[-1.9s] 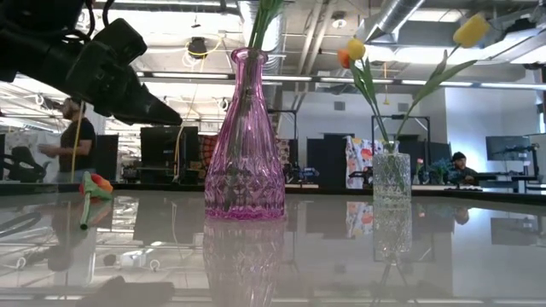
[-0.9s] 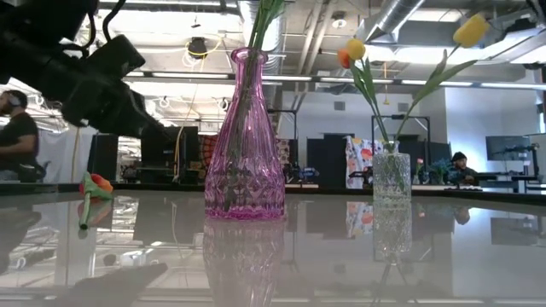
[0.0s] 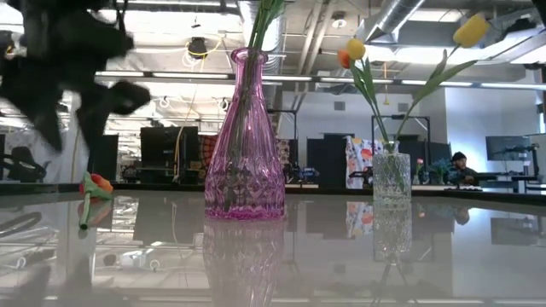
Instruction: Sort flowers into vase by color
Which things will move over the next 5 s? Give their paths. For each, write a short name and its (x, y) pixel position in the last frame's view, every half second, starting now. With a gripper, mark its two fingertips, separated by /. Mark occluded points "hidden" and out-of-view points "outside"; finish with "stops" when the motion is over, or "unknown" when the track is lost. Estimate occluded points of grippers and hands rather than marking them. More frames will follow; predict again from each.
orange-red tulip with green stem: (94, 191) (94, 191) (101, 141) (122, 71) (154, 40) (190, 27) (192, 21) (185, 16) (179, 11) (182, 3) hidden
robot's left gripper: (94, 154)/(63, 152) (99, 202)/(67, 205) (113, 162)/(113, 162) (141, 56)/(141, 56) (213, 4)/(213, 4) (235, 12)/(235, 12) (240, 11)/(240, 11) (228, 2)/(228, 2) outside (229, 6)/outside (211, 3)/outside
robot's right gripper: outside outside outside outside outside outside (259, 1)/outside (254, 1)/outside (253, 1)/outside (265, 10)/(265, 9) outside

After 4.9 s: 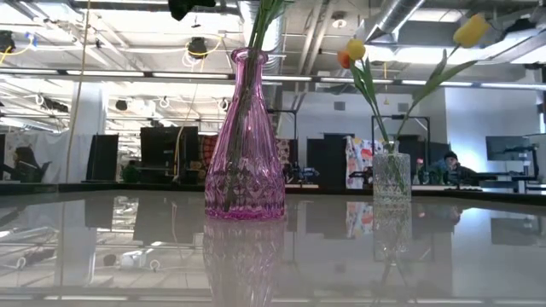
orange-red tulip with green stem: hidden hidden hidden (401, 50) (382, 86) (368, 77) (368, 80) (361, 82) (358, 81) (357, 79) (352, 103)
large yellow tulip: (442, 71) (442, 71) (442, 71) (438, 68) (425, 58) (428, 58) (427, 59) (420, 57) stops
robot's left gripper: (216, 2)/outside (205, 24)/(203, 17) (212, 41)/(209, 34) (210, 60)/(207, 54) (207, 71)/(205, 65) stops
robot's right gripper: outside outside (392, 9)/(392, 10) (389, 70)/(389, 71) (379, 86)/(379, 86) (365, 89)/(365, 89) (366, 92)/(367, 92) (361, 97)/(361, 98) (359, 103)/(359, 103) (361, 102)/(362, 103) (367, 94)/(370, 95)

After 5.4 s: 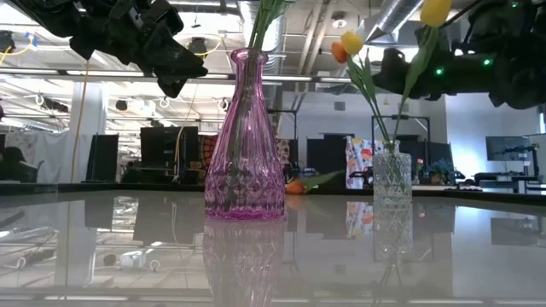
orange-red tulip with green stem: (317, 181) (317, 190) (317, 190) (317, 190) (317, 190) (317, 190) (316, 190) (321, 173) (348, 91) (378, 36) (391, 26)
robot's left gripper: (206, 71)/(203, 64) (206, 71)/(203, 64) (207, 73)/(204, 67) (206, 74)/(203, 69) (202, 80)/(199, 75) (201, 82)/(198, 76) (201, 82)/(198, 77) (201, 83)/(198, 77) (200, 84)/(197, 79) (194, 92)/(191, 87) (196, 90)/(193, 85)
robot's right gripper: (368, 80)/(371, 81) (394, 65)/(399, 66) (385, 56)/(391, 58) (366, 93)/(370, 96) (343, 149)/(353, 154) (336, 179)/(342, 183) (338, 189)/(343, 191) (344, 193)/(344, 194) (343, 108)/(343, 108) (382, 46)/(382, 46) (386, 44)/(386, 44)

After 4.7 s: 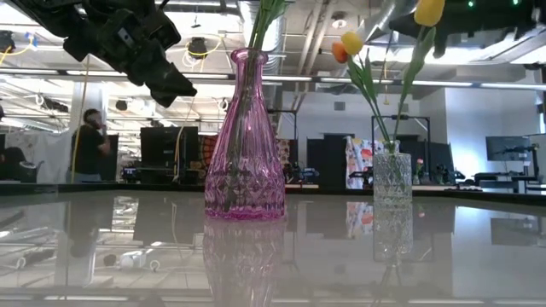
orange-red tulip with green stem: (392, 21) (390, 30) (388, 35) (383, 54) (378, 71) (385, 79) (399, 87) (404, 95) stops
robot's left gripper: (195, 91)/(192, 87) (196, 90)/(193, 85) (200, 86)/(198, 81) (200, 87)/(197, 82) (199, 87)/(197, 82) (200, 87)/(197, 82) (200, 87)/(197, 82) (200, 87)/(197, 82) (207, 66)/(204, 61) (208, 25)/(204, 19) outside
robot's right gripper: (388, 29)/(388, 29) (386, 49)/(386, 49) (387, 47)/(387, 47) (379, 63)/(379, 63) (379, 81)/(380, 82) (381, 88)/(383, 90) (397, 84)/(404, 92) (427, 53)/(429, 70) (468, 14)/(469, 35) (489, 52)/(487, 64) (468, 33)/(467, 34)

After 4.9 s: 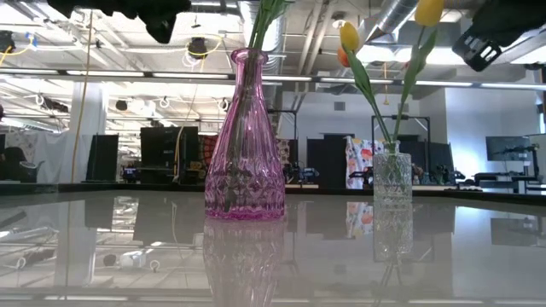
robot's left gripper: (190, 3)/outside (190, 19)/(185, 13) (183, 33)/(180, 27) (169, 37)/(166, 31) (167, 65)/(164, 60) (159, 80)/(156, 75) (153, 126)/(152, 122) (152, 131)/(151, 127) stops
robot's right gripper: (474, 32)/(472, 33) (450, 59)/(450, 59) (436, 67)/(436, 67) (423, 77)/(423, 77) (416, 86)/(416, 86) (413, 113)/(413, 113) (414, 118)/(414, 119) stops

